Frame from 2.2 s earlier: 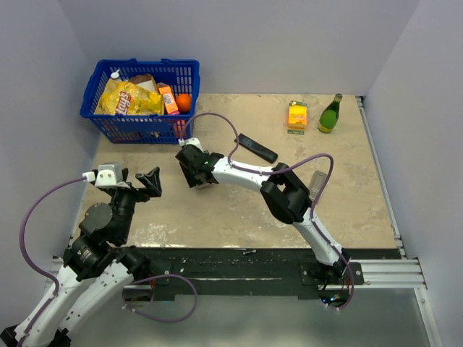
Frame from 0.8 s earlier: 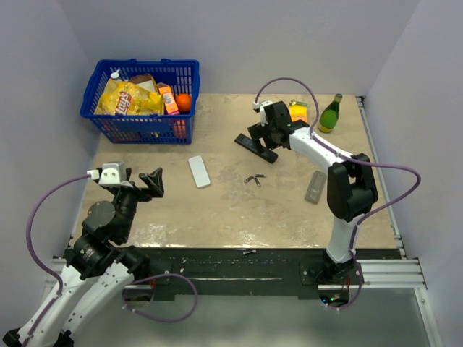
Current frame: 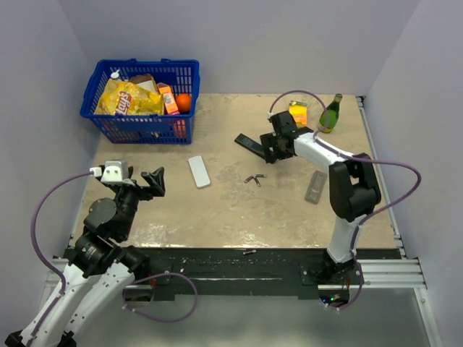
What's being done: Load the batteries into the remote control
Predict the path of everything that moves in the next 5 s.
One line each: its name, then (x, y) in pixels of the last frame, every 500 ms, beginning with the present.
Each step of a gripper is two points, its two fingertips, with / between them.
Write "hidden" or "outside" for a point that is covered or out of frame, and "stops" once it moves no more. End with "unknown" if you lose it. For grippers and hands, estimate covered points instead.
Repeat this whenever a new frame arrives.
grey remote control: (315, 187) (315, 187) (315, 187) (304, 183) (268, 179) (230, 183) (224, 190) (220, 195) (218, 196) (215, 196) (212, 194)
grey battery cover: (315, 189) (315, 189) (315, 189) hidden hidden (228, 179) (222, 187) (219, 193) (219, 196) (216, 196) (214, 194)
robot's left gripper: (133, 166)/(162, 166) (137, 166)/(166, 168) (139, 165)/(167, 168) (154, 164)/(180, 170) (187, 169)/(206, 174) (204, 166)/(219, 183) (220, 172)/(224, 201) (225, 186)/(224, 206) (224, 187)/(223, 205) (217, 186)/(219, 203) (216, 185)/(218, 202)
robot's right gripper: (271, 159)/(292, 154) (304, 169)/(328, 175) (304, 185)/(321, 191) (304, 185)/(315, 189) (257, 179)/(267, 175) (224, 195)/(230, 184) (221, 204)/(223, 189) (220, 206)/(221, 190) (221, 209)/(222, 188) (218, 189)/(230, 167) (211, 186)/(226, 171)

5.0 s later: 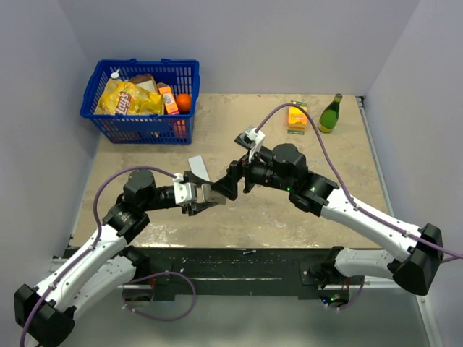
robot's left gripper: (216, 185)/(218, 202) (214, 184)/(218, 201) (214, 183)/(218, 200) (212, 187)/(216, 203) (209, 189)/(213, 204) (210, 183)/(215, 199) (211, 184)/(215, 200) (212, 184)/(216, 201) (212, 185)/(216, 201) (211, 186)/(215, 202) (208, 195)/(212, 210)
robot's right gripper: (211, 186)/(226, 171) (211, 189)/(224, 176) (210, 189)/(222, 177) (209, 193)/(221, 182) (209, 193)/(220, 185) (223, 198)/(234, 192) (217, 187)/(228, 179) (211, 189)/(220, 182) (209, 192)/(217, 185) (206, 193)/(214, 187) (200, 203)/(209, 196)

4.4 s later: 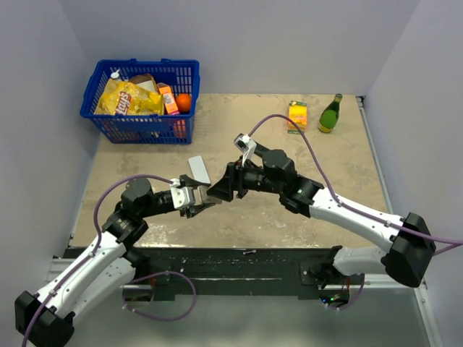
grey remote control: (207, 194) (210, 199) (211, 201) (209, 198) (209, 193) (208, 188) (207, 192) (208, 196) (212, 204) (215, 207) (214, 210)
robot's left gripper: (211, 186)/(215, 202) (208, 194)/(212, 209) (207, 192)/(211, 207) (204, 190)/(209, 205) (210, 181)/(215, 197) (208, 179)/(214, 194) (206, 183)/(212, 199) (207, 186)/(212, 202) (212, 195)/(215, 212) (217, 197)/(217, 214) (213, 201)/(213, 218)
robot's right gripper: (206, 193)/(215, 186) (199, 202)/(208, 195) (203, 199)/(215, 192) (209, 199)/(219, 193) (221, 203)/(226, 199) (245, 184)/(255, 180) (264, 182)/(272, 180) (259, 185)/(264, 183) (244, 184)/(256, 170) (231, 213)/(235, 187) (235, 203)/(245, 182)

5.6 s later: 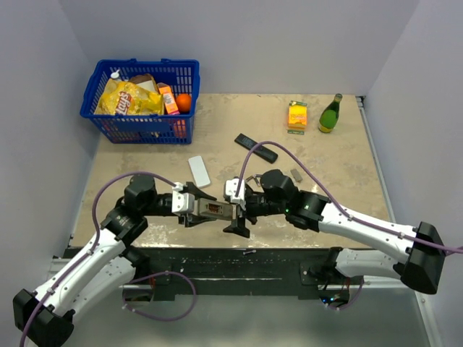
grey remote control: (216, 209) (215, 204) (216, 186) (206, 184) (204, 186) (203, 188) (203, 185) (205, 186) (210, 189) stops
robot's left gripper: (216, 200)/(216, 217) (217, 199)/(217, 216) (205, 174)/(216, 199) (194, 169)/(205, 179) (192, 164)/(202, 169) (200, 168)/(203, 169) (195, 161)/(199, 163) (208, 164)/(211, 167) (212, 167)/(214, 172) (214, 169)/(216, 174) (216, 169)/(218, 178)
robot's right gripper: (223, 230)/(225, 201) (217, 219)/(219, 205) (214, 201)/(221, 186) (203, 200)/(213, 188) (201, 202)/(212, 191) (199, 201)/(210, 190) (200, 206)/(216, 185) (215, 209)/(220, 186) (214, 215)/(214, 202) (213, 212)/(212, 205) (213, 213)/(212, 208)

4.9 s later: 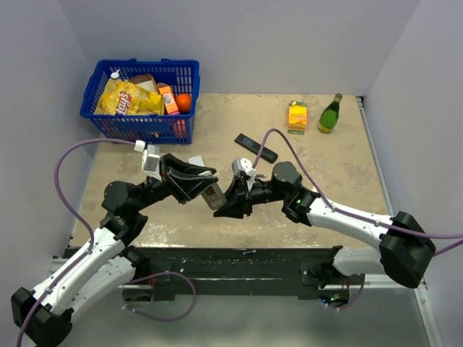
grey remote control: (212, 191) (208, 181) (205, 172) (205, 173) (201, 174) (188, 168) (188, 173) (187, 168) (188, 169) (189, 170) (193, 174)
robot's left gripper: (216, 170)/(217, 176) (216, 168)/(220, 185) (217, 182)/(219, 192) (215, 179)/(216, 188) (211, 181)/(213, 186) (194, 175)/(198, 178) (193, 178)/(197, 183) (191, 175)/(195, 179) (192, 176)/(196, 180) (193, 176)/(197, 180) (198, 181)/(201, 184)
robot's right gripper: (213, 214)/(212, 208) (209, 206)/(208, 201) (206, 200)/(206, 196) (205, 201)/(205, 196) (206, 204)/(207, 193) (234, 176)/(254, 166) (252, 182)/(265, 176) (257, 182)/(266, 178) (258, 185)/(262, 183) (258, 185)/(260, 184) (256, 183)/(257, 183)

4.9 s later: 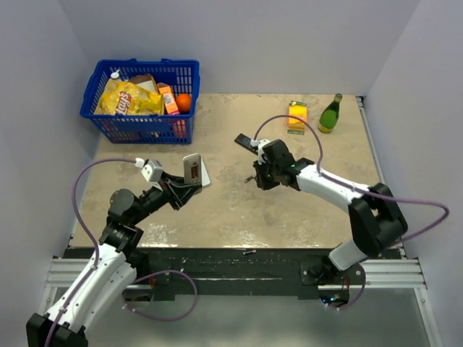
grey remote control: (192, 173) (196, 185) (200, 184) (205, 184) (212, 191) (215, 199) stops
robot's left gripper: (197, 179)/(200, 183) (202, 192)/(204, 194) (208, 190)/(210, 192) (213, 189)/(215, 190) (218, 197)/(220, 198) (220, 207)/(223, 206) (221, 203)/(223, 203) stops
robot's right gripper: (258, 185)/(259, 184) (219, 190)/(220, 189) (209, 194)/(210, 193) (209, 197)/(210, 196) (218, 190)/(219, 189) (219, 195)/(220, 195) stops

